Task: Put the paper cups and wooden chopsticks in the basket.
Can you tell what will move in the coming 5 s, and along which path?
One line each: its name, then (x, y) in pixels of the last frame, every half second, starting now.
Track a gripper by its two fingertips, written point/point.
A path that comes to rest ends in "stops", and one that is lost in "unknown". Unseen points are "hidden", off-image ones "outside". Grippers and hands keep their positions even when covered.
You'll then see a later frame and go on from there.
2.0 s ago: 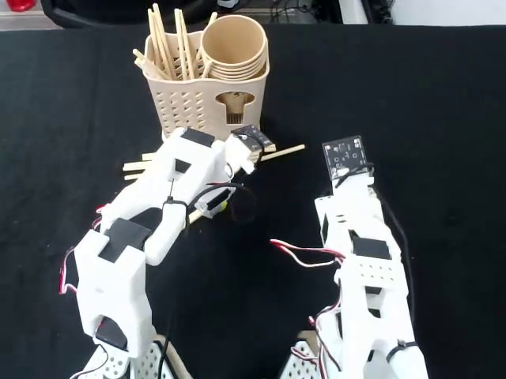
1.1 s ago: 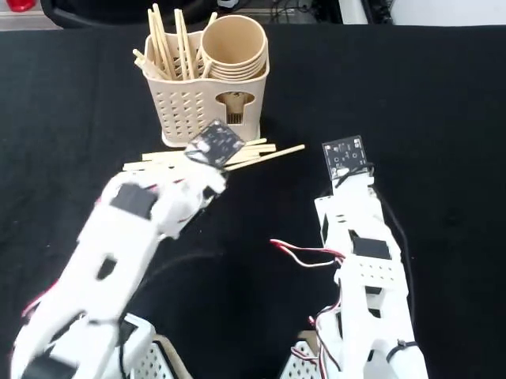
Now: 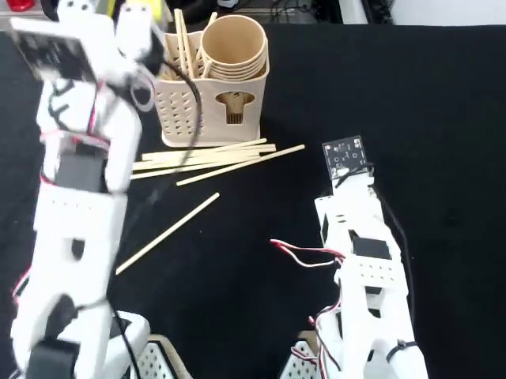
wooden chopstick: hidden (152, 57) (166, 85) (167, 88) stops
wooden chopstick: (168, 234) (168, 234) (168, 234) (168, 234) (168, 234) (168, 234) (168, 234) (168, 234) (169, 234) (173, 238) (176, 240)
left gripper: (119, 2)/(126, 2) (123, 0)/(133, 0) (152, 36)/(188, 35) (175, 124)/(203, 130) (198, 211)/(219, 225) (201, 207)/(217, 223) (200, 208)/(215, 226) (199, 208)/(214, 229) (201, 208)/(215, 229) (213, 210)/(221, 223) (220, 212)/(225, 219)

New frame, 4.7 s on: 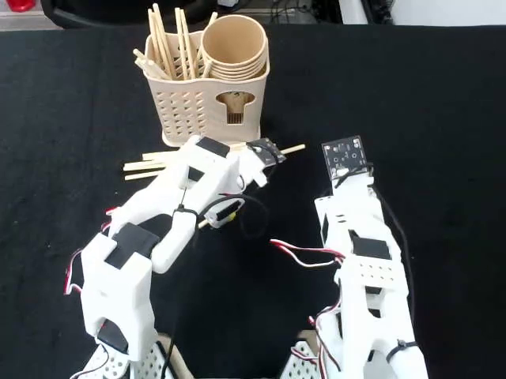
wooden chopstick: (176, 240) (176, 240) hidden (102, 99) (135, 79) (169, 59) (168, 85) stops
left gripper: (220, 212)/(225, 220) (211, 212)/(216, 219) (157, 190)/(163, 194) (88, 82)/(101, 82) (122, 43)/(141, 42) (157, 5)/(180, 2) (119, 65)/(138, 79) (104, 133)/(123, 141) (120, 145)/(135, 153) (130, 141)/(146, 145) (135, 144)/(151, 147)

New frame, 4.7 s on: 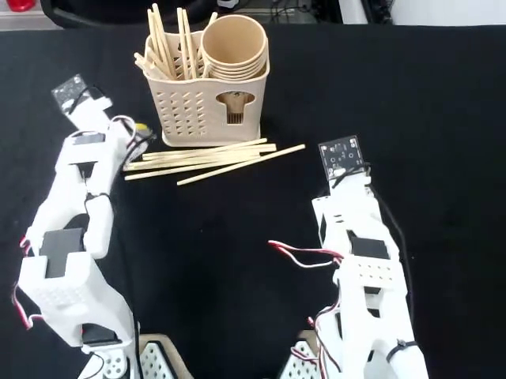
wooden chopstick: (241, 165) (241, 165) (242, 166) (242, 166) (247, 175) (249, 179) stops
wooden chopstick: (192, 167) (193, 170) (195, 172) (196, 174) (216, 193) (224, 201) stops
wooden chopstick: (202, 152) (203, 155) (204, 157) (205, 159) (217, 168) (221, 172) stops
wooden chopstick: (191, 161) (192, 164) (193, 167) (194, 170) (202, 192) (206, 201) stops
wooden chopstick: (191, 159) (191, 161) (192, 164) (192, 167) (201, 188) (204, 197) stops
wooden chopstick: (209, 155) (208, 156) (208, 158) (208, 159) (207, 179) (207, 187) stops
left gripper: (134, 139)/(150, 142) (136, 147)/(152, 150) (138, 156)/(154, 158) (139, 164)/(157, 166) (149, 203)/(166, 207) (157, 214)/(172, 220) (162, 207)/(177, 213) (168, 201)/(182, 207) (140, 207)/(154, 211) (113, 213)/(126, 216) (99, 228)/(110, 229)
right gripper: (339, 221)/(347, 220) (339, 221)/(347, 220) (339, 221)/(347, 220) (339, 221)/(347, 220) (341, 221)/(349, 220) (342, 221)/(349, 220) (342, 221)/(349, 220) (342, 221)/(349, 220) (340, 219)/(348, 218) (339, 216)/(347, 215) (334, 196)/(344, 196)

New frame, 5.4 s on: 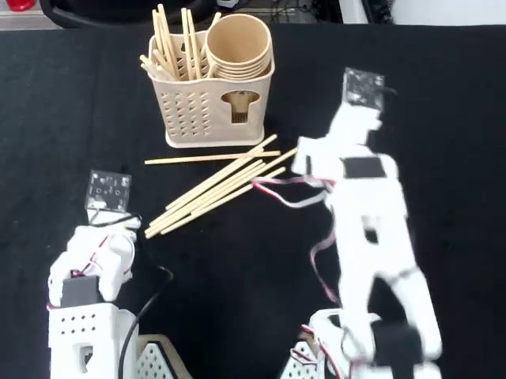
wooden chopstick: (248, 180) (248, 180) (250, 180) (251, 181) (253, 182) (277, 156) (300, 140) (273, 112) (211, 75) hidden hidden
wooden chopstick: (224, 201) (224, 201) (224, 201) (224, 201) (225, 205) (236, 219) stops
left gripper: (103, 249)/(112, 250) (103, 257)/(112, 258) stops
right gripper: (326, 158)/(338, 161) (302, 142)/(315, 155) (303, 145)/(313, 155) (303, 148)/(311, 155) (305, 148)/(310, 154) (325, 118)/(330, 124) (338, 91)/(343, 97) (289, 49)/(296, 52) (188, 8)/(196, 7) (151, 11)/(165, 7) (169, 28)/(195, 22)

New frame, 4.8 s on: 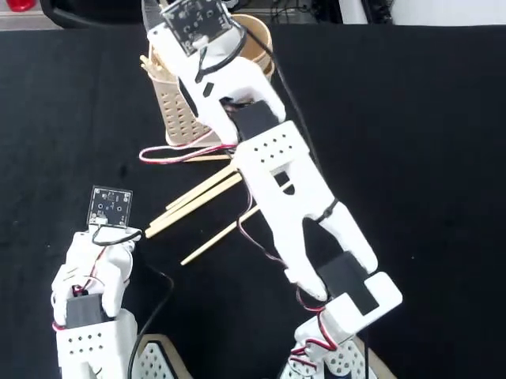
wooden chopstick: (238, 222) (238, 222) (238, 222) (238, 222) (238, 222) (238, 222) (239, 222) (252, 218) (268, 214) (263, 187) (226, 125)
right gripper: (149, 19)/(174, 13) (199, 41)/(225, 36) (250, 64)/(277, 59) (277, 109)/(300, 111) (287, 171)/(306, 183) (284, 177)/(300, 191) (286, 175)/(296, 186) (286, 159)/(295, 166) (287, 139)/(295, 143) (269, 107)/(277, 109) (226, 58)/(233, 58)

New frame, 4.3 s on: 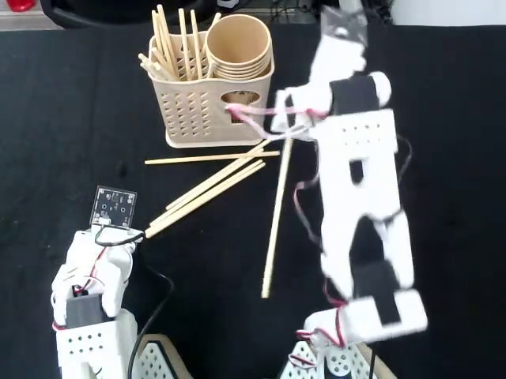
wooden chopstick: (277, 212) (241, 150) (204, 88) (186, 61) (180, 61) (180, 69) stops
right gripper: (287, 126)/(294, 129) (243, 78)/(251, 78) (199, 29)/(207, 28) (180, 14)/(195, 11) (192, 21)/(214, 16) (259, 32)/(281, 30) (307, 95)/(325, 93) (296, 162)/(303, 147) (273, 164)/(276, 148) (269, 160)/(271, 147) (271, 155)/(272, 145)

